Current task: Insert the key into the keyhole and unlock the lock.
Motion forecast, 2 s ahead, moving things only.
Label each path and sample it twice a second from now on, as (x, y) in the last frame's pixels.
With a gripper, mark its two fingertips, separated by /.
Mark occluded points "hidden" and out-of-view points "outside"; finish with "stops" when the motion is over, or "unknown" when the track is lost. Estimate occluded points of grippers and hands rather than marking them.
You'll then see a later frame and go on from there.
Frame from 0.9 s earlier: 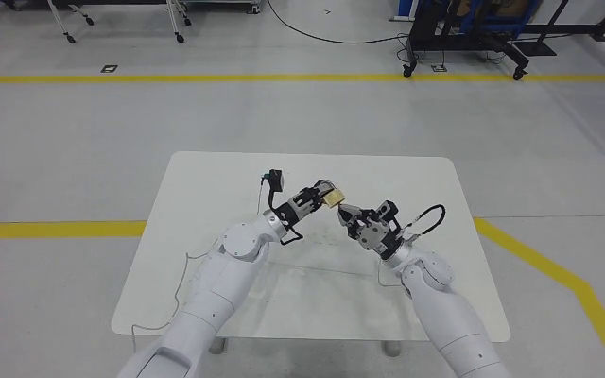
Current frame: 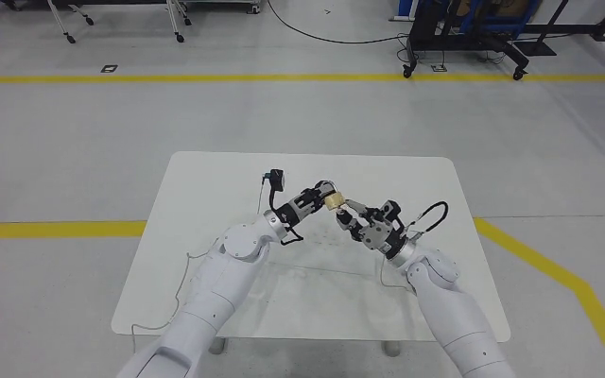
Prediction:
brass padlock: (332, 197) (330, 212) (329, 227) (335, 233) (332, 232)
small silver key: (338, 211) (336, 226) (333, 241) (338, 246) (338, 243)
robot's left gripper: (333, 184)/(333, 184) (332, 186)/(332, 186) (333, 215)/(334, 215) (323, 236)/(346, 228) (305, 188)/(336, 201)
robot's right gripper: (347, 199)/(336, 213) (366, 193)/(343, 221) (433, 178)/(385, 211) (433, 178)/(385, 211) (474, 175)/(413, 202)

